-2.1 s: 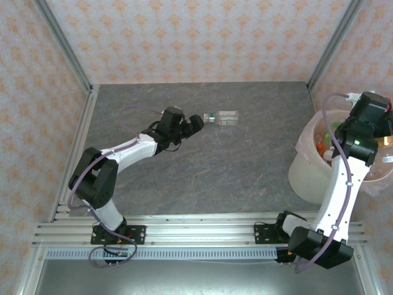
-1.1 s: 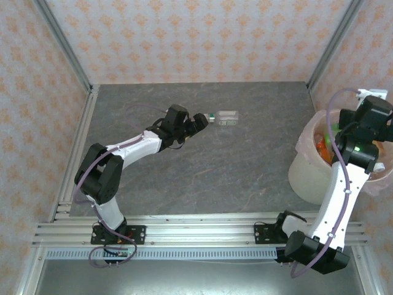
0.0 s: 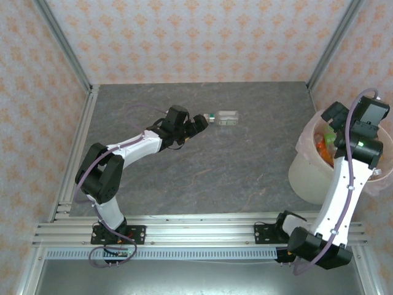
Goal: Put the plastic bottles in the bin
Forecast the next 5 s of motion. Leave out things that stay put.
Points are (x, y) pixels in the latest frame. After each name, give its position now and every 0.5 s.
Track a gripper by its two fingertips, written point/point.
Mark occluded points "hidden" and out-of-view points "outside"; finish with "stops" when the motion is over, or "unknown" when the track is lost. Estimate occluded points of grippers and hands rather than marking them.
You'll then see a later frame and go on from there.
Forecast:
clear square bottle with green neck band: (222, 118) (222, 118) (222, 118) (222, 118) (222, 118) (223, 118) (222, 120) (218, 122) (214, 119) (219, 120) (229, 119)
robot's left gripper: (189, 134)/(205, 124) (193, 136)/(209, 125) (195, 110)/(214, 109) (200, 107)/(216, 117) (205, 103)/(214, 120) (209, 112)/(213, 125) (209, 120)/(212, 127) (202, 128)/(207, 134) (205, 131)/(211, 137) (205, 130)/(212, 136) (214, 130)/(220, 136)
robot's right gripper: (335, 112)/(358, 131) (300, 96)/(321, 109) (245, 104)/(267, 109) (240, 101)/(262, 107) (242, 104)/(265, 110) (241, 107)/(264, 112) (241, 109)/(265, 114) (241, 109)/(264, 116) (230, 111)/(249, 119) (218, 110)/(233, 120) (222, 108)/(230, 115)

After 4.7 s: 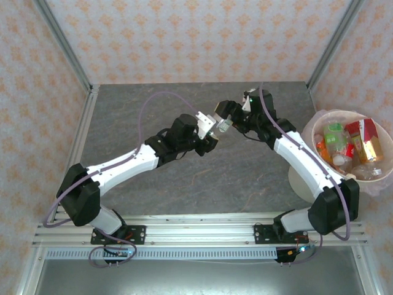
clear square bottle with green neck band: (222, 121) (233, 117) (315, 107) (341, 128) (333, 127) (330, 128) (335, 129) (340, 131) (344, 137) (349, 152) hidden
robot's left gripper: (210, 133)/(216, 139) (212, 123)/(226, 134) (185, 112)/(207, 122) (178, 120)/(199, 127) (174, 122)/(196, 128) (175, 123)/(197, 127) (173, 124)/(195, 126) (173, 117)/(196, 115) (176, 118)/(198, 114) (174, 119)/(197, 115) (170, 118)/(193, 113)
robot's right gripper: (217, 109)/(229, 119) (230, 104)/(238, 111) (327, 87)/(340, 97) (343, 101)/(363, 107) (329, 112)/(362, 115) (311, 100)/(344, 105) (254, 96)/(281, 96) (301, 93)/(327, 105) (320, 101)/(346, 119) (337, 118)/(359, 141) (300, 104)/(322, 120)

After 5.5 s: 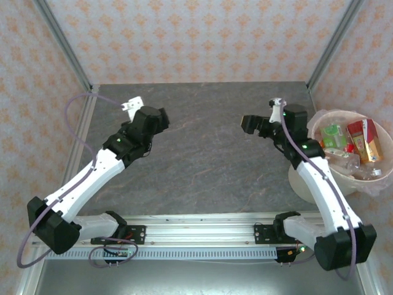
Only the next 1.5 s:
robot's left gripper: (135, 121)/(159, 112) (99, 142)/(121, 134) (113, 139)/(134, 135) (113, 142)/(135, 137)
robot's right gripper: (245, 119)/(265, 120) (259, 131)/(280, 134) (262, 137)/(282, 141) (264, 136)/(285, 141)

